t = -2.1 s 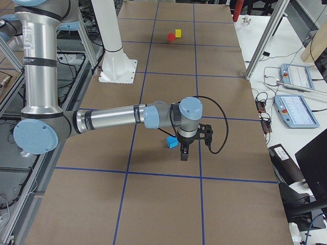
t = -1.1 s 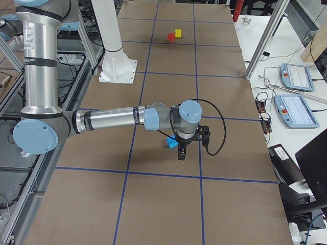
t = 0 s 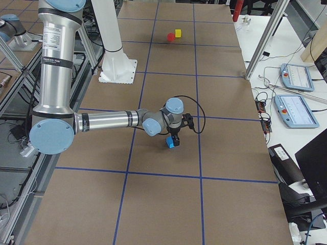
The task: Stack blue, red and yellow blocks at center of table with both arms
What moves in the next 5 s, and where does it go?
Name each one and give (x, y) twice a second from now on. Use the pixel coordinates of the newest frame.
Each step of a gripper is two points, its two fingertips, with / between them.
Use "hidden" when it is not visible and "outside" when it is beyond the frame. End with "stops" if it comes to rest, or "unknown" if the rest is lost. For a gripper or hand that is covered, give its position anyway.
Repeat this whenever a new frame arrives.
blue block: (172, 142) (172, 142) (172, 143) (177, 122) (183, 96) (185, 81) (184, 74) stops
robot's left gripper: outside outside outside outside outside outside outside outside outside (185, 0)/(184, 4) (178, 18)/(175, 23)
robot's right gripper: (171, 131)/(175, 144) (169, 137)/(174, 149) (169, 137)/(174, 149) (170, 133)/(172, 140) (180, 101)/(180, 107) (186, 73)/(185, 78) (184, 68)/(183, 73) (183, 68)/(181, 73) (182, 65)/(181, 73) (184, 59)/(184, 69) (185, 67)/(185, 78)

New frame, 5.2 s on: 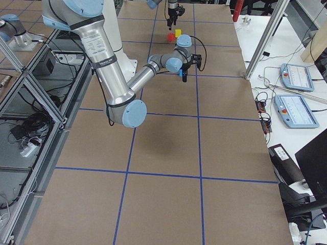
red block: (171, 37) (171, 37) (171, 37) (171, 37) (171, 37) (171, 37) (172, 38) (171, 39) (171, 40) (177, 48) (184, 58)
robot's left gripper: (175, 23)/(171, 28) (172, 27)/(167, 31) (172, 30)/(166, 35) (172, 31)/(166, 36) (171, 32)/(166, 37) (171, 33)/(167, 37) (171, 34)/(167, 38) (172, 34)/(167, 38) (171, 36)/(168, 39) (174, 42)/(172, 45) (183, 54)/(182, 57)
robot's right gripper: (185, 70)/(185, 81) (185, 73)/(185, 84) (185, 74)/(184, 84) (185, 74)/(184, 85) (185, 75)/(184, 85) (184, 74)/(184, 85) (184, 75)/(184, 85) (184, 75)/(184, 85) (184, 75)/(184, 85) (184, 82)/(183, 92) (185, 96)/(185, 108)

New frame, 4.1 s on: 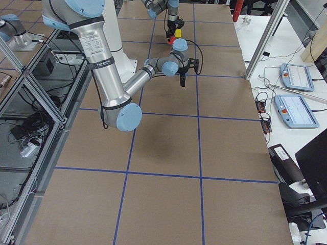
red block: (171, 40) (178, 50) (186, 60) hidden hidden hidden hidden hidden hidden hidden hidden
robot's left gripper: (171, 37)/(169, 40) (175, 45)/(174, 48) (185, 57)/(185, 61) (188, 63)/(188, 67) (187, 63)/(187, 67) (184, 63)/(185, 67) (183, 63)/(184, 68) stops
robot's right gripper: (184, 75)/(183, 85) (184, 86)/(184, 97) (185, 98)/(185, 110) stops

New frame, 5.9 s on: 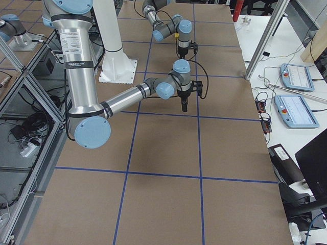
robot's left gripper: (181, 64)/(181, 68) (181, 64)/(181, 68) (182, 64)/(181, 68) (182, 64)/(182, 68) (182, 64)/(182, 68) (182, 61)/(182, 68) (180, 49)/(180, 55) (181, 30)/(179, 36) (183, 25)/(181, 30) stops
robot's right gripper: (185, 99)/(185, 111) (185, 99)/(185, 111) (185, 99)/(185, 111) (185, 99)/(185, 111) (185, 100)/(185, 111) (185, 100)/(185, 111) (186, 105)/(187, 116) (188, 115)/(189, 128) stops

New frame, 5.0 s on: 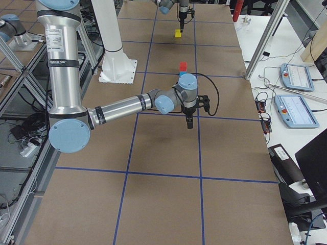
yellow block: (178, 33) (178, 34) (177, 34) (179, 38) (182, 45) (185, 52) (186, 57) (186, 59) stops
robot's left gripper: (181, 26)/(181, 31) (180, 28)/(180, 33) (177, 32)/(177, 35) (181, 32)/(181, 35) (183, 41)/(183, 44) (186, 53)/(186, 57) (187, 55)/(187, 59) (186, 57)/(186, 61) stops

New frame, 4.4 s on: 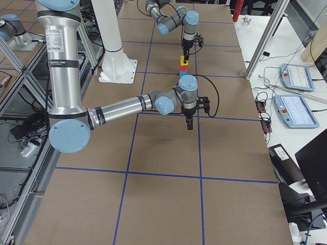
robot's left gripper: (185, 58)/(185, 62) (184, 58)/(185, 62) (184, 58)/(185, 62) (184, 58)/(184, 63) (184, 57)/(184, 63) (182, 50)/(182, 57) (181, 25)/(179, 32) (187, 6)/(184, 11) outside/(190, 1) stops
robot's right gripper: (188, 116)/(190, 129) (188, 116)/(190, 129) (188, 116)/(190, 129) (188, 115)/(190, 128) (189, 115)/(190, 128) (189, 116)/(191, 129) (191, 124)/(192, 138) (193, 130)/(195, 147) (194, 131)/(195, 147) (193, 132)/(195, 148) (193, 136)/(195, 152)

